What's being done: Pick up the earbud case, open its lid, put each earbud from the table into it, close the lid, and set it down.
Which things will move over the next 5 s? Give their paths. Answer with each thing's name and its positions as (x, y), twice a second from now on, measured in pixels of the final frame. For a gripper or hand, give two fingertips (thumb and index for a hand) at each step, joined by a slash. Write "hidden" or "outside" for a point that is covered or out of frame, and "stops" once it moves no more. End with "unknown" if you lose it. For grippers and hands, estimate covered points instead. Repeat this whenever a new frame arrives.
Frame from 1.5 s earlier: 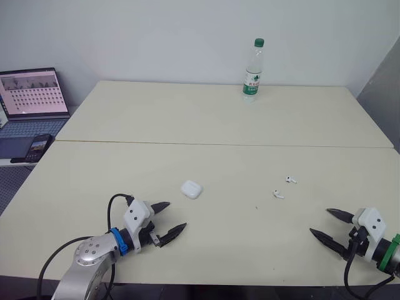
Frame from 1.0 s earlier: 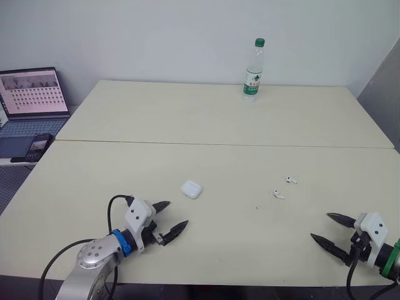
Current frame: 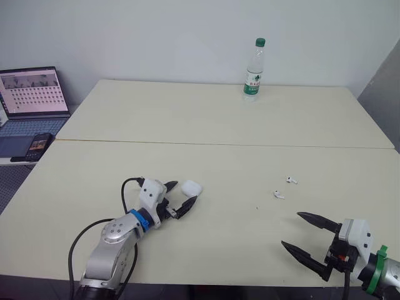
white earbud case: (191, 189) (192, 188) (193, 187) (194, 186) (193, 186) (194, 186) (206, 177) (225, 161) (235, 160) (237, 162) (238, 162)
left gripper: (178, 181)/(198, 196) (182, 181)/(196, 192) (185, 181)/(194, 188) (184, 178)/(195, 189) (188, 177)/(201, 194) (190, 179)/(202, 194) (202, 169)/(214, 184) (221, 152)/(234, 170) (231, 150)/(241, 172) (234, 152)/(244, 173) (235, 152)/(246, 173)
right gripper: (281, 241)/(297, 213) (280, 235)/(297, 208) (279, 229)/(296, 203) (277, 229)/(294, 203) (274, 234)/(290, 206) (273, 235)/(288, 205) (262, 211)/(275, 192) (244, 173)/(253, 172) (230, 162)/(237, 165) (228, 159)/(237, 164) (233, 161)/(239, 165)
human hand: outside outside outside outside (55, 132)/(64, 126) (48, 140)/(57, 137) (50, 137)/(59, 134) (57, 126)/(67, 120) (54, 117)/(63, 121) (55, 116)/(62, 121) (53, 127)/(61, 124)

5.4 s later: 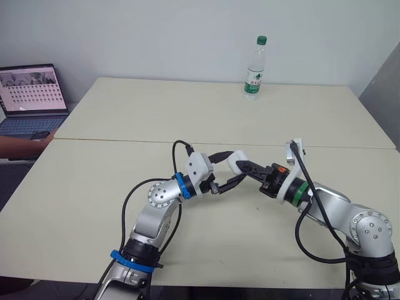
white earbud case: (238, 162) (245, 170) (238, 190) (236, 196) (238, 196) (239, 191) (237, 180) (234, 169) (231, 163) (225, 167) (224, 165)
left gripper: (235, 152)/(248, 174) (224, 167)/(233, 190) (234, 187)/(233, 211) (234, 192)/(234, 206) (235, 194)/(236, 205) (236, 188)/(238, 199) (234, 179)/(236, 189) (233, 170)/(235, 179) (230, 164)/(234, 172) (224, 168)/(227, 177) (223, 167)/(227, 175)
right gripper: (236, 162)/(240, 165) (242, 172)/(249, 169) (236, 194)/(243, 184) (234, 201)/(240, 189) (233, 202)/(238, 187) (236, 194)/(247, 174) (255, 198)/(265, 176) (274, 202)/(284, 179) (287, 203)/(296, 179) (277, 199)/(286, 184) (279, 197)/(283, 192)

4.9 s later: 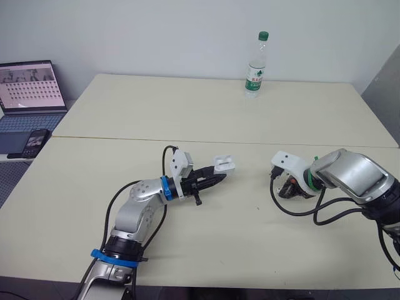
white earbud case: (224, 165) (224, 165) (223, 166) (222, 170) (221, 172) stops
white earbud: (280, 193) (285, 205) (291, 216) (305, 222) (315, 226) (315, 226) (314, 227) hidden (320, 228) hidden (321, 229)
left gripper: (223, 167)/(227, 175) (223, 167)/(227, 175) (222, 168)/(226, 176) (221, 172)/(224, 180) (220, 174)/(223, 182) stops
right gripper: (278, 195)/(283, 190) (284, 208)/(286, 202) (291, 220)/(291, 212) (306, 232)/(305, 215) (316, 238)/(313, 217) (313, 235)/(312, 220) (312, 229)/(311, 223) (312, 230)/(311, 219) (318, 232)/(316, 218) (320, 235)/(317, 220) (318, 233)/(316, 224)

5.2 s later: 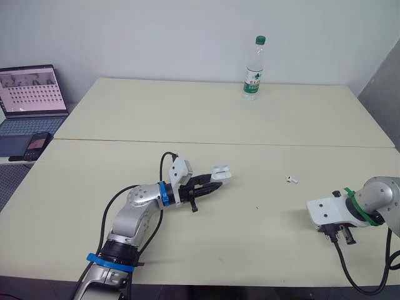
white earbud case: (221, 174) (230, 165) (246, 149) (250, 143) (251, 142) (251, 142) (251, 142) (238, 150) (232, 159) (229, 156) (221, 149)
white earbud: (321, 229) (300, 206) (277, 177) hidden hidden hidden hidden (235, 153) (229, 161) (226, 158) (219, 151)
white earbud: (291, 180) (291, 180) hidden hidden hidden hidden hidden (291, 180) (291, 180) hidden (314, 213)
left gripper: (219, 175)/(223, 183) (228, 167)/(233, 175) (243, 152)/(250, 158) (247, 146)/(255, 152) (248, 145)/(255, 152) (248, 145)/(255, 152) (247, 145)/(254, 152) (236, 153)/(242, 160) (230, 161)/(236, 168) (227, 158)/(233, 165) (219, 150)/(226, 157)
right gripper: (317, 231)/(317, 226) (298, 208)/(299, 203) (264, 160)/(268, 155) (249, 132)/(254, 130) (246, 136)/(251, 135) (244, 138)/(254, 138) (241, 139)/(262, 141) (278, 173)/(296, 161) (286, 188)/(297, 174) (294, 193)/(299, 186) (312, 217)/(313, 209)

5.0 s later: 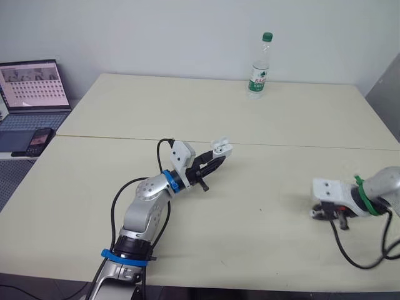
white earbud case: (221, 149) (224, 155) (225, 158) stops
white earbud: (219, 151) (221, 157) (221, 160) stops
white earbud: (314, 213) (326, 227) (324, 226) hidden hidden hidden hidden hidden hidden hidden hidden
left gripper: (219, 150)/(226, 157) (222, 157)/(227, 164) (223, 160)/(228, 167) (222, 161)/(227, 168) stops
right gripper: (312, 217)/(313, 209) (331, 235)/(323, 216) (325, 236)/(322, 216) (323, 231)/(322, 217) (321, 226)/(323, 217) (322, 221)/(324, 215) (323, 216)/(326, 212) (325, 211)/(328, 208) (326, 215)/(328, 212) (326, 220)/(327, 217) (325, 225)/(325, 221)

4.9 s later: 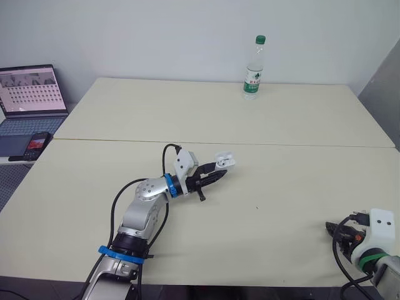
right gripper: (326, 225)/(327, 222) (321, 223)/(320, 219) (316, 220)/(312, 216) (313, 218)/(308, 211) (314, 217)/(309, 203) (311, 210)/(306, 193) (306, 202)/(299, 187) (307, 204)/(300, 189) (310, 210)/(302, 195) (312, 217)/(304, 201) (311, 219)/(302, 202)

